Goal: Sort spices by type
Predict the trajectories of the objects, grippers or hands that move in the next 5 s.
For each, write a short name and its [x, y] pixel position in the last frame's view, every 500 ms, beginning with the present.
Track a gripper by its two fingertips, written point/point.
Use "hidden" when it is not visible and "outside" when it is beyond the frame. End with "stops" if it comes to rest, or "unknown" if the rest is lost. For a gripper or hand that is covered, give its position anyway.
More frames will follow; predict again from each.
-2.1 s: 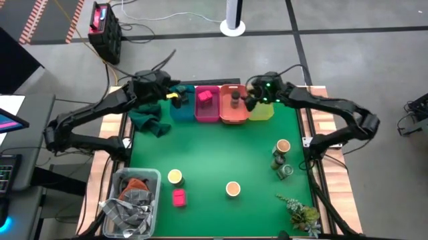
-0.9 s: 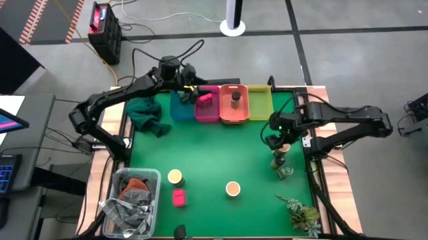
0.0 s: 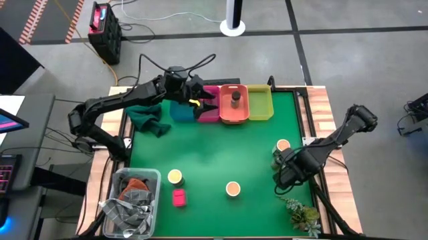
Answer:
green-capped spice jar: hidden hidden hidden hidden hidden hidden [252, 171] [231, 144] [224, 124] [219, 120] [217, 121]
robot's left gripper: [216, 98]/[218, 107] [214, 101]/[217, 110] [214, 103]/[216, 112] [213, 104]/[215, 114] [213, 104]/[215, 114] [213, 104]/[215, 114] [212, 105]/[214, 114] [208, 99]/[211, 107] [205, 113]/[205, 123] [213, 113]/[213, 123] [218, 117]/[217, 129]
robot's right gripper: [288, 177]/[299, 171] [286, 175]/[297, 170] [280, 172]/[291, 167] [278, 173]/[287, 168] [279, 175]/[288, 170] [269, 176]/[278, 172] [254, 171]/[263, 167] [232, 142]/[239, 136] [227, 123]/[233, 116] [221, 121]/[225, 113] [218, 124]/[223, 116]

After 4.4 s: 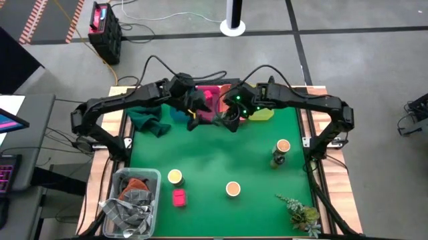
green-capped spice jar: [219, 119] [217, 121] [215, 122] [216, 121] [211, 111] [196, 99] [182, 97] [180, 97] [181, 100] [180, 102] [179, 103]
robot's left gripper: [212, 113]/[212, 123] [218, 117]/[217, 128] [218, 119]/[215, 131] [217, 121]/[215, 129] [211, 115]/[212, 122] [193, 99]/[196, 105] [181, 93]/[188, 97] [176, 98]/[183, 100] [180, 101]/[187, 104] stops
robot's right gripper: [222, 120]/[227, 113] [219, 124]/[223, 116] [216, 123]/[220, 115] [215, 125]/[219, 116] [223, 118]/[229, 108] [242, 112]/[252, 102] [236, 112]/[246, 102] [236, 113]/[246, 103] [235, 117]/[245, 108] stops

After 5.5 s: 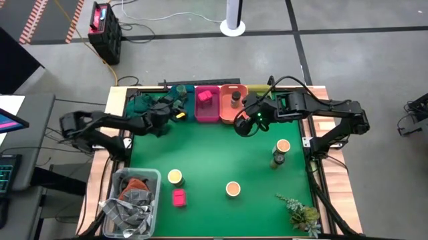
spice jar with wooden lid: [176, 178] [176, 178] [176, 178] [176, 178] [176, 178] [176, 178] [176, 178] [177, 177] [184, 155] [203, 132] [222, 113]
robot's left gripper: [176, 97]/[185, 101] [189, 114]/[192, 124] [175, 152]/[176, 163] [177, 165]/[178, 181] [177, 165]/[177, 182] [176, 168]/[175, 186] [178, 168]/[175, 186] [177, 170]/[176, 182] [183, 145]/[184, 156] [202, 124]/[202, 135] [219, 105]/[221, 116]
robot's right gripper: [235, 120]/[245, 111] [229, 128]/[238, 118] [226, 140]/[235, 129] [232, 149]/[242, 137] [234, 150]/[244, 138] [234, 148]/[244, 137] [234, 148]/[244, 137] [234, 148]/[244, 137] [236, 148]/[246, 136] [243, 144]/[256, 136] [248, 146]/[261, 138]

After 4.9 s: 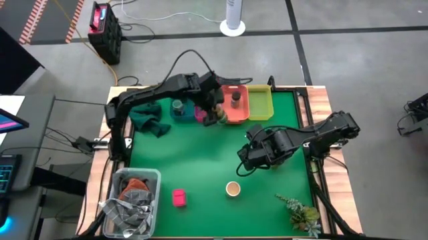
spice jar with wooden lid: [220, 114] [228, 109] [236, 104] [244, 99] [235, 100] [226, 101] [227, 102] [228, 102] [228, 103] [232, 104] [241, 101]
robot's left gripper: [217, 108]/[219, 118] [231, 96]/[233, 106] [237, 90]/[241, 100] [240, 94]/[244, 104] [231, 95]/[235, 105] [221, 96]/[225, 105] [222, 96]/[223, 106] [225, 98]/[227, 109] [224, 96]/[226, 107] [220, 80]/[224, 94] [217, 74]/[222, 88]
robot's right gripper: [247, 145]/[259, 137] [255, 156]/[268, 147] [257, 160]/[270, 154] [263, 159]/[276, 153] [254, 141]/[267, 135] [237, 119]/[248, 108] [228, 118]/[239, 103] [223, 113]/[235, 98] [222, 111]/[232, 99] [226, 114]/[237, 104] [241, 107]/[253, 99]

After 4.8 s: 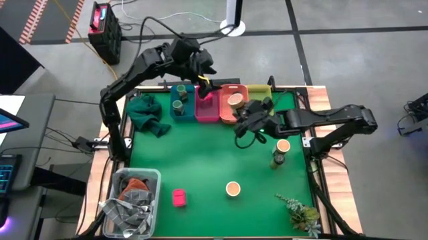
spice jar with wooden lid: [237, 105] [247, 96] [256, 86] [261, 80] [259, 81] [257, 81] [256, 84] [254, 86] [253, 91] [251, 97] [250, 102]
robot's left gripper: [217, 75]/[221, 89] [230, 90]/[234, 103] [249, 89]/[252, 105] [251, 89]/[255, 104] [253, 87]/[257, 103] [254, 89]/[257, 105] [255, 89]/[257, 105] [255, 93]/[257, 106] [253, 94]/[254, 107] [249, 99]/[250, 113] [242, 104]/[241, 118]
robot's right gripper: [234, 113]/[245, 104] [250, 96]/[264, 90] [254, 88]/[268, 85] [250, 83]/[263, 79] [249, 83]/[262, 80] [248, 86]/[261, 82] [246, 87]/[259, 83] [246, 88]/[261, 82] [254, 84]/[269, 76] [248, 87]/[260, 79] [248, 105]/[257, 98]

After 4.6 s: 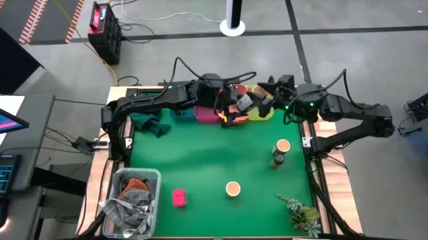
spice jar with wooden lid: [251, 99] [250, 103] [249, 107] [250, 110] [258, 110] [261, 101] [261, 95] stops
robot's left gripper: [248, 100]/[248, 114] [242, 104]/[240, 118] [242, 107]/[240, 121] [237, 106]/[237, 123] [219, 85]/[223, 101] [216, 76]/[219, 90] [200, 90]/[204, 102] [182, 84]/[189, 96] [182, 82]/[189, 94] [183, 80]/[191, 91] [183, 83]/[189, 95]
robot's right gripper: [248, 91]/[258, 83] [247, 107]/[257, 100] [244, 111]/[253, 104] [245, 113]/[253, 106] [252, 113]/[262, 108] [259, 98]/[272, 97] [255, 94]/[267, 92] [254, 95]/[266, 92] [255, 89]/[269, 87] [269, 114]/[285, 110] [271, 139]/[287, 135]

